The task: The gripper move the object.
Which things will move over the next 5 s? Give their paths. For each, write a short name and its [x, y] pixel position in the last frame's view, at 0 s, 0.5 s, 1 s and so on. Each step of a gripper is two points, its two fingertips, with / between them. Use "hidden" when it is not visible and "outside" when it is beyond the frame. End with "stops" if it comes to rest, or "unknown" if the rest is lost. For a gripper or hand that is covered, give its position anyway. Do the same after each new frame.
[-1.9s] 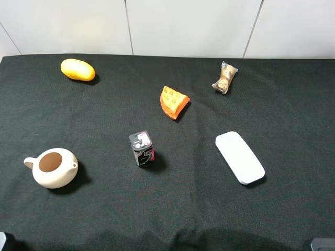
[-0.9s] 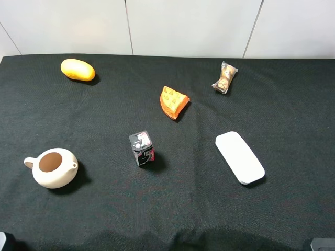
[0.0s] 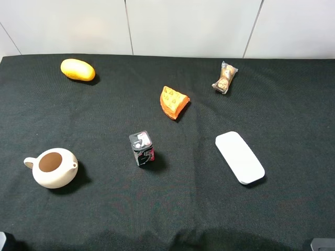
black robot gripper: outside outside outside outside [12, 157]/[13, 155] [24, 159]/[25, 156] [39, 162]/[40, 160] [47, 167]/[48, 164] [52, 171]/[52, 168] [54, 174]/[53, 168] [55, 175]/[52, 165]

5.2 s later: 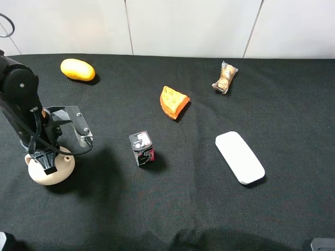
cream ceramic teapot: [51, 165] [50, 163] [47, 155] [43, 137] [45, 106] [64, 80] [92, 63] [122, 54] [132, 62] [139, 65] [145, 69]
black robot gripper: [55, 175]/[51, 164] [55, 172]/[50, 162] [53, 164]/[47, 153] [51, 145]/[42, 136] [55, 111]/[44, 105] [76, 82]/[62, 78] [104, 66]/[89, 63] [133, 57]/[119, 54] [142, 65]/[130, 61] [148, 69]/[136, 65] [154, 73]/[143, 69]

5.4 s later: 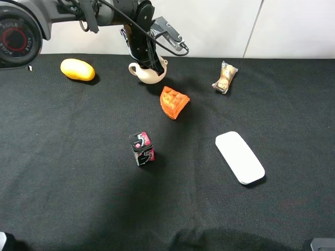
black robot gripper: [158, 76]/[147, 72] [158, 79]/[147, 75] [158, 79]/[151, 76] [158, 77]/[154, 75] [158, 74]/[155, 72] [154, 70]/[152, 69] [146, 66]/[144, 66] [142, 60]/[140, 60] [146, 45]/[144, 45] [137, 39]/[135, 39] [102, 45]/[99, 45]

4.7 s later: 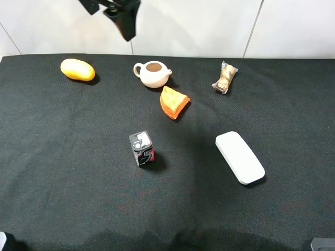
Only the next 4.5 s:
black robot gripper: [130, 40]/[128, 40] [80, 51]/[77, 51] outside outside outside outside outside outside outside outside

